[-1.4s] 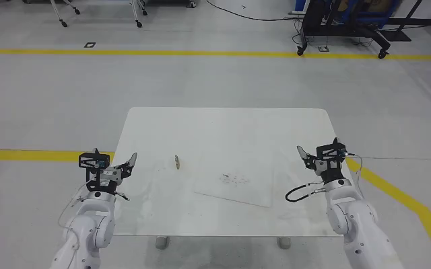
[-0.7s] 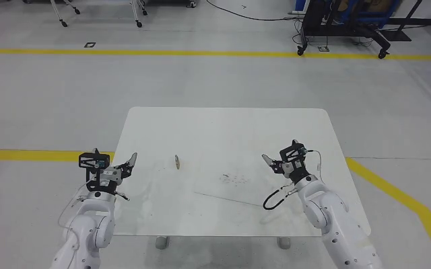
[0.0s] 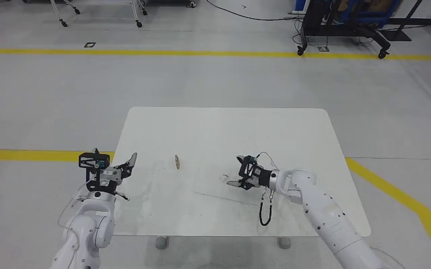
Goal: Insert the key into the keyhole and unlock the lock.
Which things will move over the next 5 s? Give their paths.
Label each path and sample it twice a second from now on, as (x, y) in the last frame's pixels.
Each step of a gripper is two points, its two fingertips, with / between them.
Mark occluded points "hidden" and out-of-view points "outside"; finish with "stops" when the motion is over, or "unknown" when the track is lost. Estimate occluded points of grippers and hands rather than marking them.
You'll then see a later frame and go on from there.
robot's left gripper: (99, 150)/(142, 155) (99, 150)/(142, 155) (99, 150)/(142, 155) (99, 150)/(142, 155) (99, 150)/(142, 155) (107, 146)/(149, 155) (185, 132)/(212, 159) (198, 141)/(220, 169) (199, 149)/(217, 178) (202, 152)/(219, 181) (192, 117)/(217, 148)
robot's right gripper: (228, 186)/(239, 157) (222, 187)/(229, 161) (223, 174)/(223, 174) (221, 175)/(221, 175) (223, 169)/(223, 169) stops

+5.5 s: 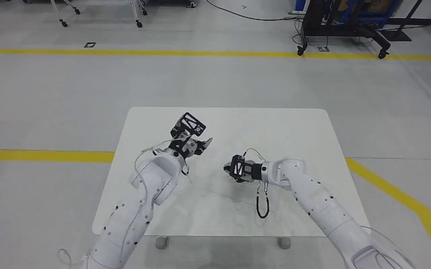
small metal key: hidden (236, 150) (236, 146) (238, 138) (234, 138) (229, 140) (227, 142) (225, 141) stops
robot's left gripper: (183, 117)/(215, 143) (183, 117)/(214, 130) (196, 130)/(212, 134) (218, 141)/(217, 132) (222, 146)/(229, 141) (227, 144)/(231, 142) (227, 142)/(227, 142) (222, 138)/(222, 138) stops
robot's right gripper: (224, 170)/(224, 169) (236, 145)/(236, 144) (232, 145)/(232, 145) (243, 127)/(243, 127) (234, 131)/(234, 131) (229, 135)/(229, 135) (227, 136)/(227, 136) (227, 136)/(227, 136) (226, 136)/(226, 136) (223, 137)/(223, 137) (223, 139)/(223, 139)

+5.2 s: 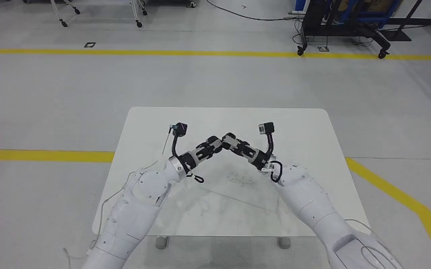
small metal key: (222, 141) (224, 143) (229, 152) (230, 154) (231, 156) (232, 155) stops
robot's left gripper: (223, 141)/(223, 141) (222, 141)/(222, 140) (228, 151)/(228, 151) (229, 153)/(229, 153) (229, 153)/(229, 153) (217, 148)/(230, 150) (197, 141)/(220, 146) (161, 164)/(196, 165) (166, 160)/(188, 161) (171, 160)/(183, 159) (182, 161)/(182, 161)
robot's right gripper: (225, 137)/(223, 138) (231, 140)/(225, 140) (233, 152)/(233, 147) (232, 153)/(231, 151) (231, 155)/(231, 155) (235, 154)/(235, 154) stops

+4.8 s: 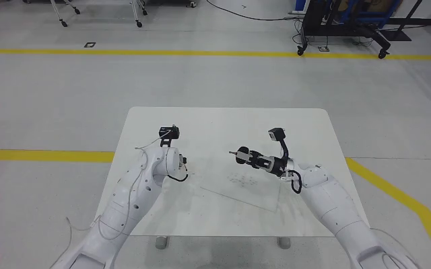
small metal key: (234, 153) (234, 153) (234, 153) (234, 153) (234, 153) (234, 153) (231, 145) (234, 135) (234, 131) (230, 134) (229, 134)
brass padlock: (185, 165) (185, 166) (186, 167) (187, 167) (189, 165) (193, 155) (204, 155) (212, 146) (219, 141) stops
robot's left gripper: (180, 160)/(181, 160) (184, 159)/(185, 159) (186, 162)/(187, 162) (183, 160)/(191, 163) (187, 163)/(188, 163) (192, 154)/(193, 154) (204, 151)/(204, 151) (218, 140)/(218, 140) (221, 139)/(221, 139) (223, 141)/(223, 141) (225, 141)/(225, 141)
robot's right gripper: (235, 153)/(235, 153) (235, 153)/(235, 153) (235, 153)/(235, 153) (235, 153)/(235, 153) (235, 153)/(235, 153) (235, 153)/(235, 153) (233, 145)/(233, 145) (231, 136)/(231, 136) (235, 133)/(235, 133) (231, 135)/(231, 135) (239, 128)/(239, 128)

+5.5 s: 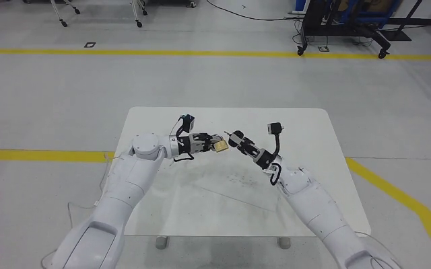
small metal key: (228, 134) (234, 130) (246, 132) (245, 136) (243, 140) (240, 141) (233, 141) (231, 142) (230, 142) (229, 139) (229, 136)
brass padlock: (220, 144) (220, 143) (224, 144) (223, 137) (222, 133) (222, 134) (222, 136) (223, 136) (224, 137) (223, 134) (222, 132)
robot's left gripper: (223, 139)/(223, 139) (223, 138)/(223, 137) (229, 140)/(229, 140) (229, 132)/(229, 132) (225, 129)/(225, 129) (225, 130)/(225, 130) (225, 131)/(225, 131) (225, 131)/(225, 131) (227, 133)/(227, 132) (228, 134)/(228, 134) (225, 129)/(225, 129)
robot's right gripper: (230, 135)/(230, 135) (235, 131)/(235, 131) (248, 133)/(248, 133) (247, 135)/(247, 136) (246, 140)/(246, 140) (241, 141)/(241, 141) (233, 143)/(233, 143) (231, 143)/(231, 143) (231, 143)/(231, 143) (230, 142)/(230, 142) (232, 132)/(235, 155)

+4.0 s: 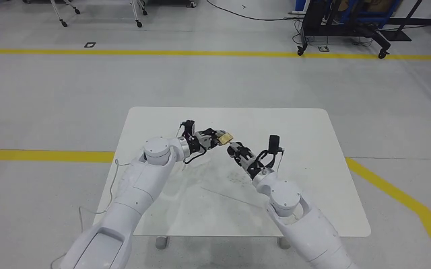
robot's left gripper: (227, 133)/(227, 132) (228, 134)/(228, 134) (225, 129)/(225, 129) (224, 124)/(224, 124) (228, 129)/(228, 128) (230, 131)/(230, 131) (232, 131)/(232, 130) (230, 129)/(230, 129) stops
robot's right gripper: (231, 143)/(231, 143) (230, 142)/(230, 142) (232, 132)/(235, 155) (243, 129)/(238, 154) (236, 135)/(235, 143) (236, 139)/(236, 140) (231, 143)/(231, 143) (235, 140)/(234, 142) (236, 137)/(231, 146) (230, 142)/(230, 143) (231, 142)/(231, 142)

